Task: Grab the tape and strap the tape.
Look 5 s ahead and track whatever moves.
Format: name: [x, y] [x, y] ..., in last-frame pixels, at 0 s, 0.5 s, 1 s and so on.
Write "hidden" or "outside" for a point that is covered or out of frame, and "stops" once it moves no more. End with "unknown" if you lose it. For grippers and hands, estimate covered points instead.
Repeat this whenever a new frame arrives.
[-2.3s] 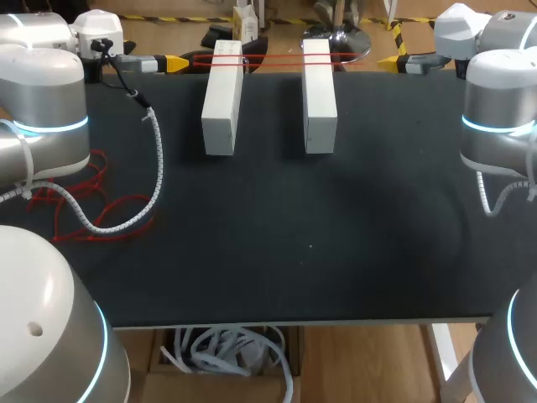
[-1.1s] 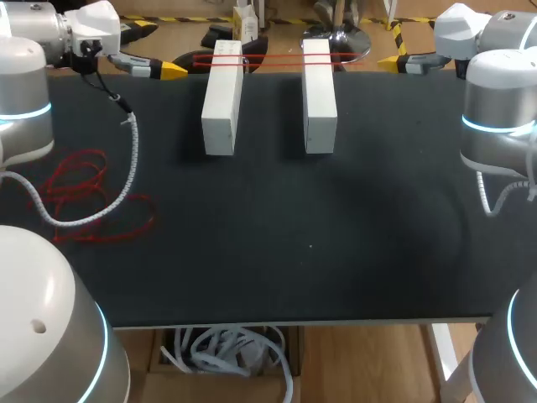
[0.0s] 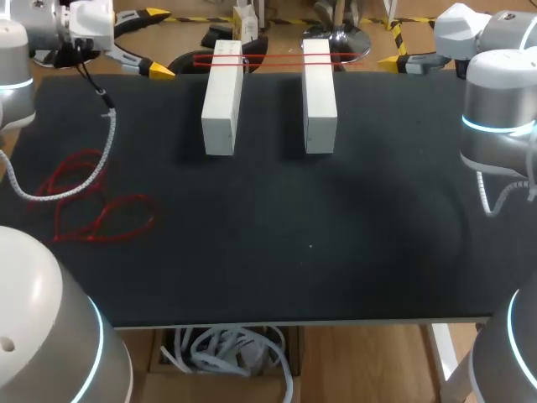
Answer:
robot's left gripper: [172, 42] [175, 47] [181, 56] [187, 57] [190, 56] [192, 57] [192, 61] [194, 64] stops

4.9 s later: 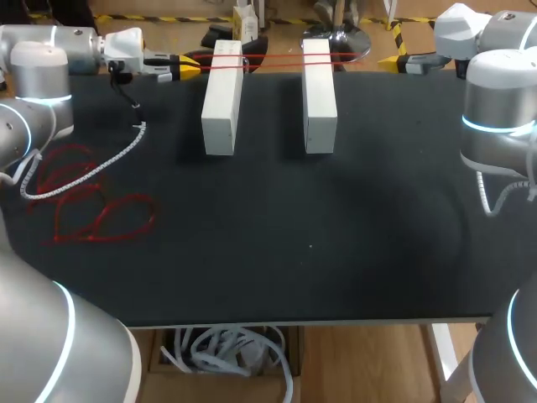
red zip tie: [279, 65] [281, 63] [284, 58] [283, 57] [282, 55] [285, 39] [291, 24] [298, 15] hidden hidden hidden
robot's left gripper: [195, 67] [198, 61] [201, 48] [200, 40] [198, 37] [205, 30] [211, 19] [212, 8] outside outside outside

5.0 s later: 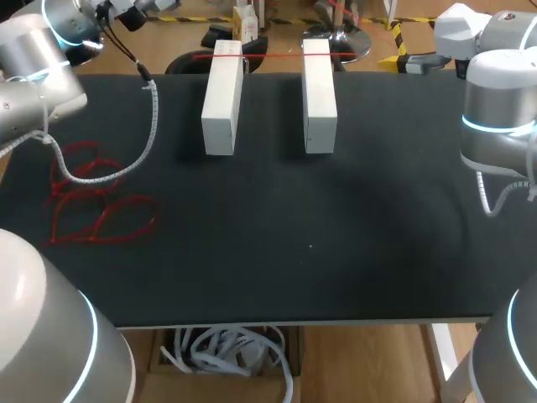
robot's right gripper: [407, 44] [407, 44] [407, 44] [406, 43] [423, 61] [418, 73] [414, 90] [413, 84] [410, 82] [402, 71] [403, 47]

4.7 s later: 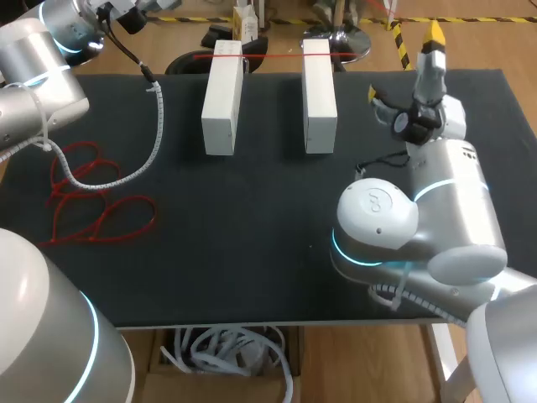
robot's right gripper: [402, 59] [398, 42] [391, 28] [389, 15] [385, 3] [384, 0] outside outside outside [381, 2] [383, 3]

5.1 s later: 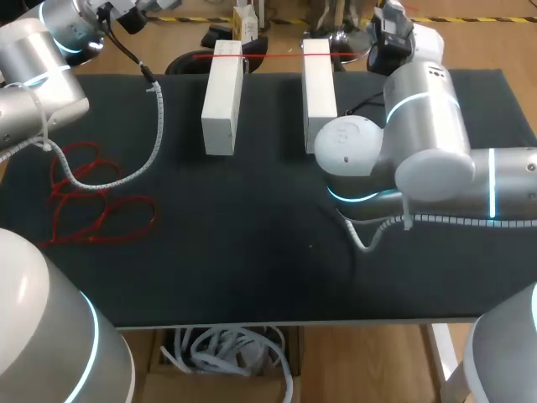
robot's right gripper: [383, 3] [384, 2] [384, 2] [384, 2] [384, 2] [384, 2] [384, 2] [384, 2] [385, 2] outside outside

